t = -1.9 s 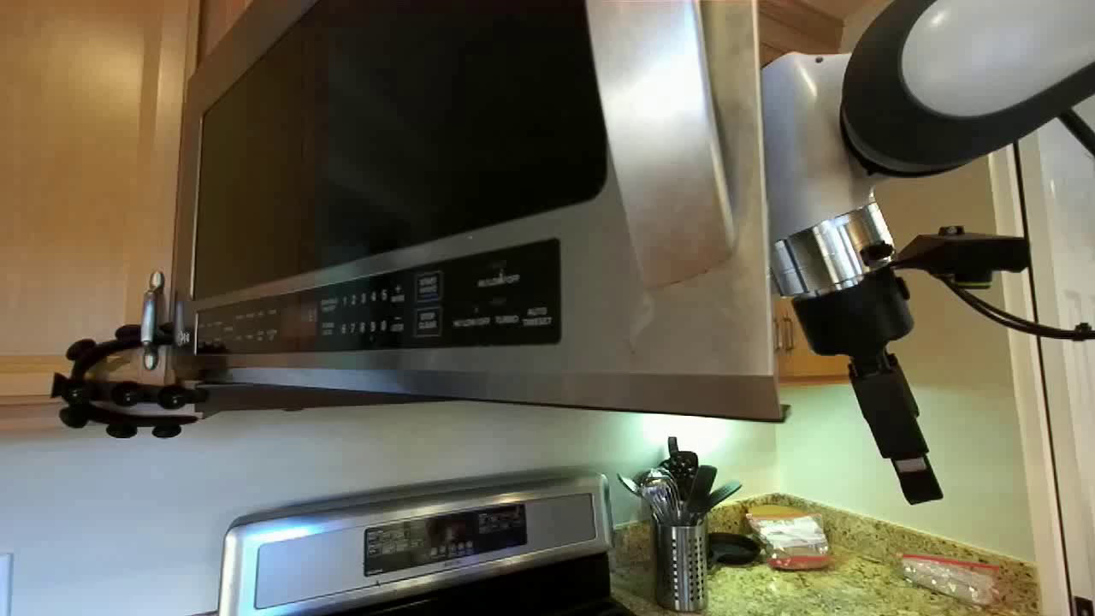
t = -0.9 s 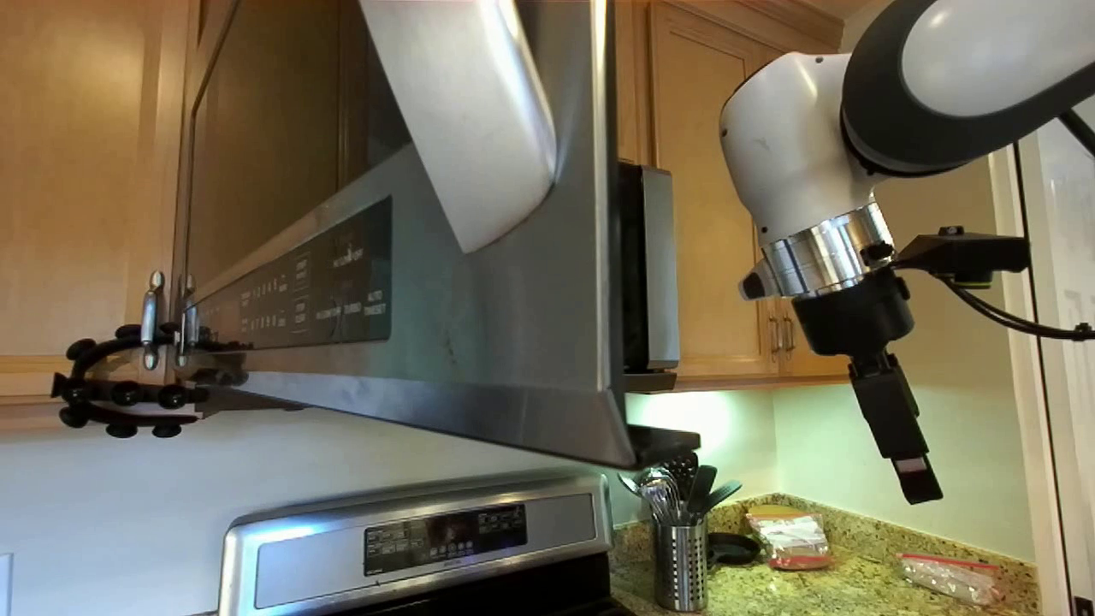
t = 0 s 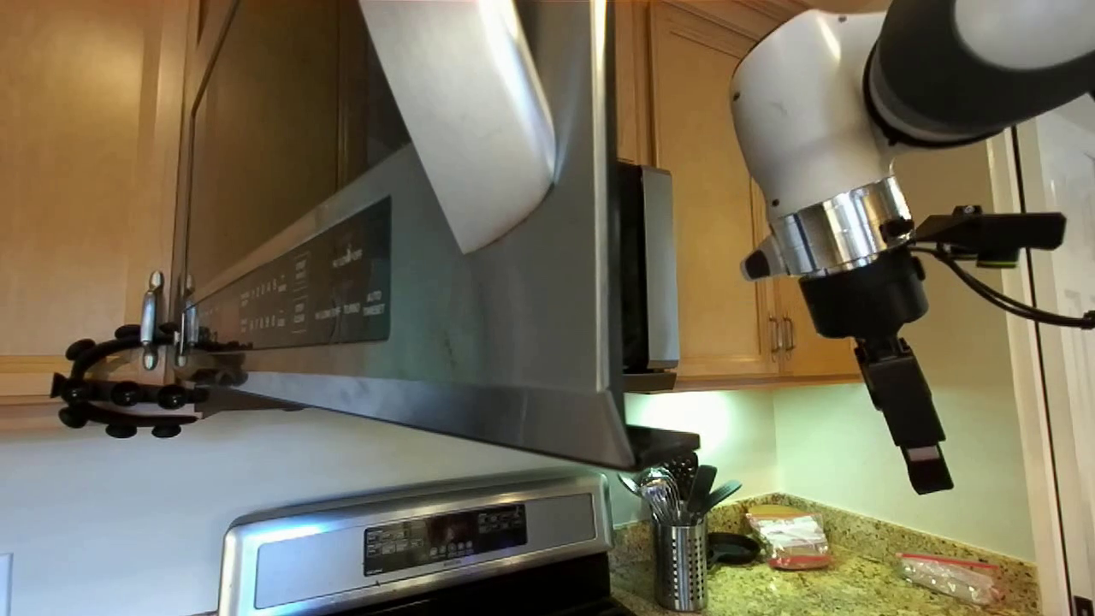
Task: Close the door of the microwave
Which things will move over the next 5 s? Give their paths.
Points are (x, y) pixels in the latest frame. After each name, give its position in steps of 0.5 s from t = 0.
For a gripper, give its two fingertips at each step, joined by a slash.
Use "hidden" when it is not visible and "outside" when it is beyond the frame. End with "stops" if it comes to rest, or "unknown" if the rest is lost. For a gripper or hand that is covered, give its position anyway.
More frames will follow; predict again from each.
black robot gripper: (936, 491)/(926, 484) (958, 427)/(943, 423) (784, 356)/(782, 349) (684, 255)/(691, 255) (636, 253)/(647, 257) (607, 225)/(626, 235) (583, 185)/(612, 200) (559, 145)/(598, 165) (551, 116)/(591, 139) (543, 89)/(584, 114) (526, 86)/(565, 109)

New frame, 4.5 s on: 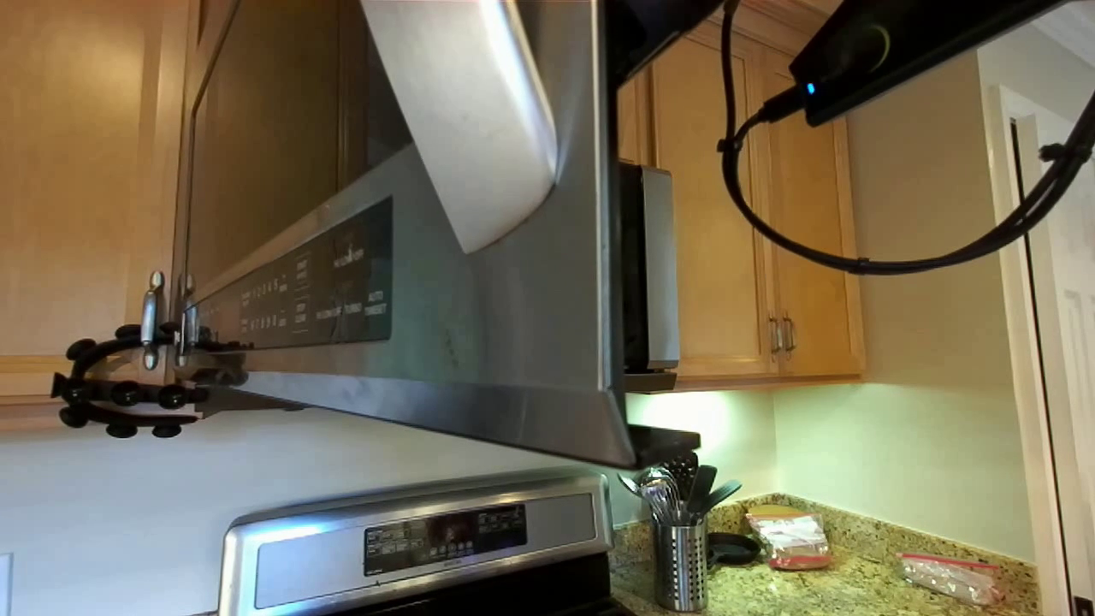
stainless steel microwave door: (411, 197) (398, 199) (385, 202) (394, 201) (426, 195) stops
black robot gripper: (544, 89)/(585, 115) (527, 86)/(567, 110) (509, 84)/(548, 104) (529, 86)/(567, 103) (598, 116)/(630, 128) (625, 162)/(643, 170) (625, 141)/(642, 151) (643, 109)/(650, 115) (628, 116)/(640, 127) (591, 73)/(615, 83) (602, 34)/(624, 46)

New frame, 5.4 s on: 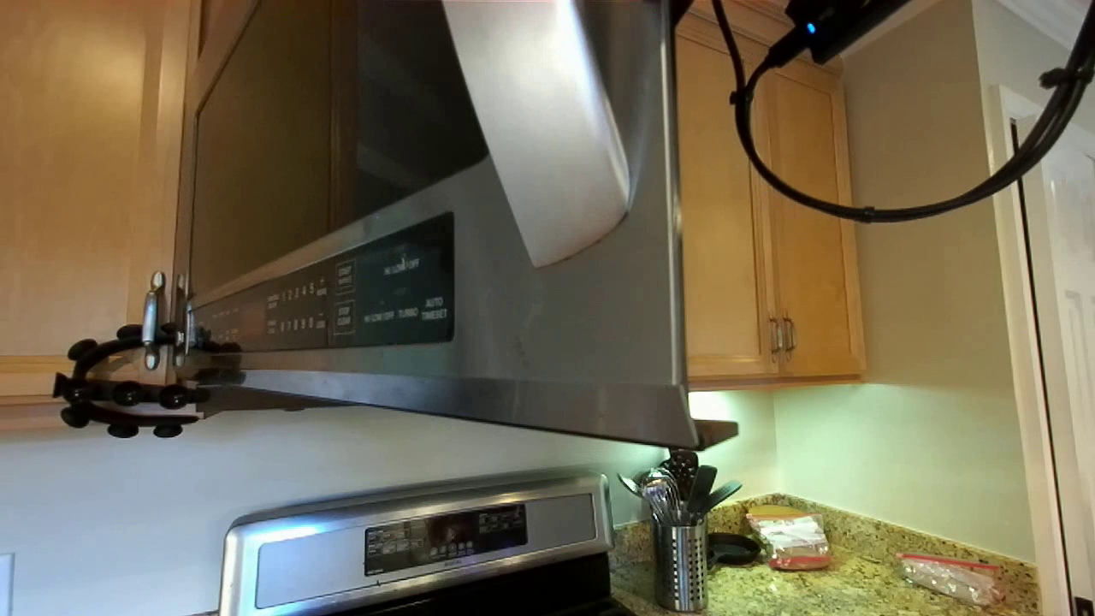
stainless steel microwave door: (443, 192) (478, 188) (495, 187) (503, 187) (505, 188) (505, 189) (500, 193) (498, 195) stops
black robot gripper: (643, 34)/(659, 46) (717, 73)/(728, 78) (765, 120)/(770, 120) (788, 163)/(793, 159) (794, 192)/(798, 187) (794, 218)/(801, 211) (790, 232)/(808, 222) (831, 232)/(848, 221) (854, 217)/(857, 210) (794, 207)/(803, 200) (779, 221)/(787, 215)

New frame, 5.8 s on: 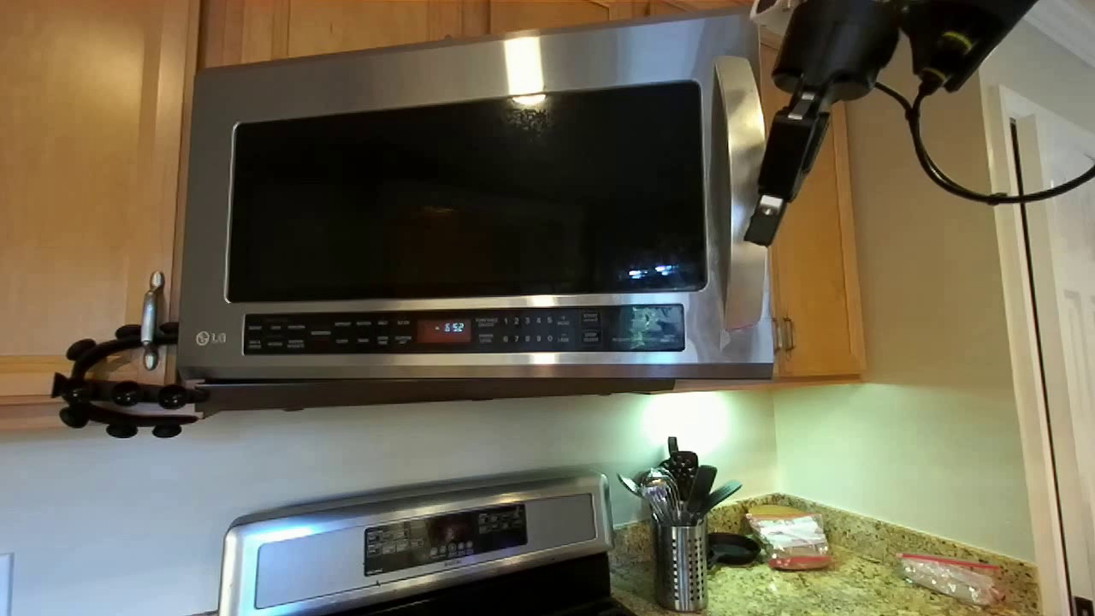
stainless steel microwave door: (489, 207) (471, 217) (457, 224) (457, 224) (459, 222) (459, 222) (455, 225) stops
black robot gripper: (755, 243)/(763, 238) (747, 258)/(756, 252) (737, 275)/(748, 268) (707, 282)/(723, 275) (662, 264)/(683, 258) (679, 270)/(697, 264) (696, 278)/(711, 274) (690, 285)/(707, 286) (643, 287)/(672, 290) (636, 285)/(664, 285) (676, 286)/(695, 280)

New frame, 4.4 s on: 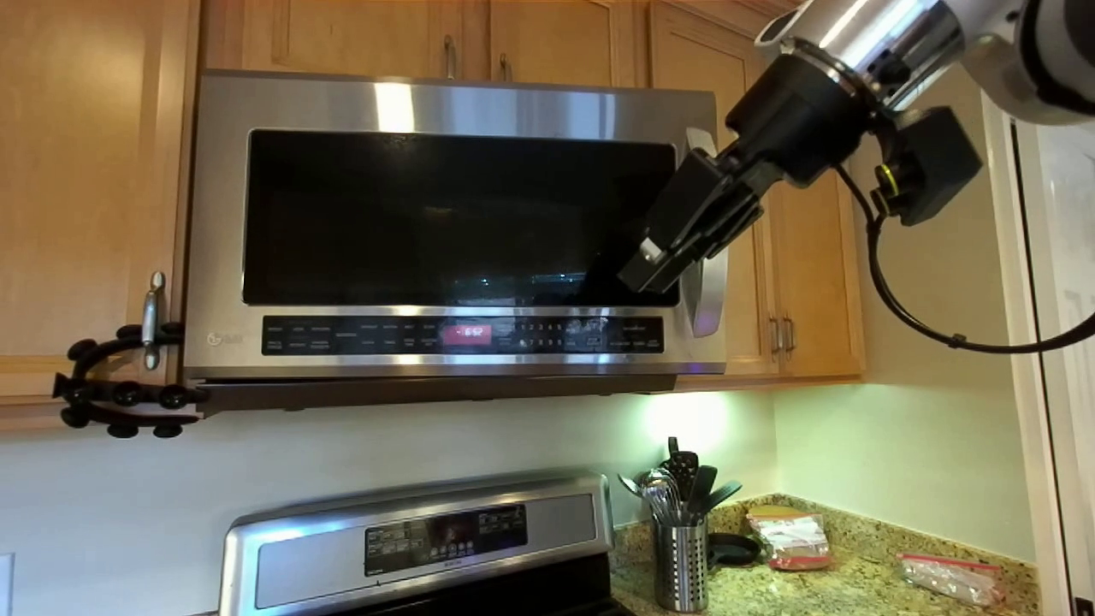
stainless steel microwave door: (450, 228) (450, 228) (450, 228) (448, 229) (444, 231) (441, 232) (431, 237) (423, 241) stops
black robot gripper: (628, 286)/(657, 287) (669, 283)/(689, 277) (698, 296)/(712, 292) (695, 300)/(712, 301) (696, 305)/(714, 305) (698, 310)/(716, 309) (683, 317)/(695, 317) (667, 318)/(676, 318) (661, 319)/(670, 318) stops

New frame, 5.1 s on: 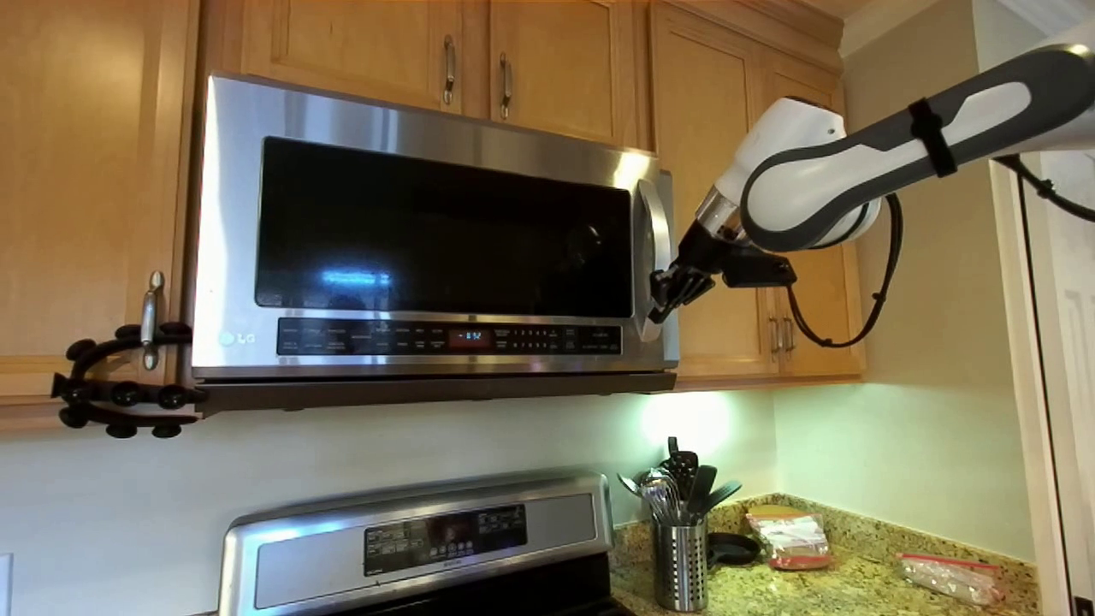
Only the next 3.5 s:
black robot gripper: (654, 320)/(662, 318) (636, 333)/(645, 331) (624, 337)/(635, 337) (621, 339)/(630, 339) (621, 339)/(630, 339) (634, 334)/(642, 334) (661, 355)/(680, 356) (679, 370)/(707, 371)

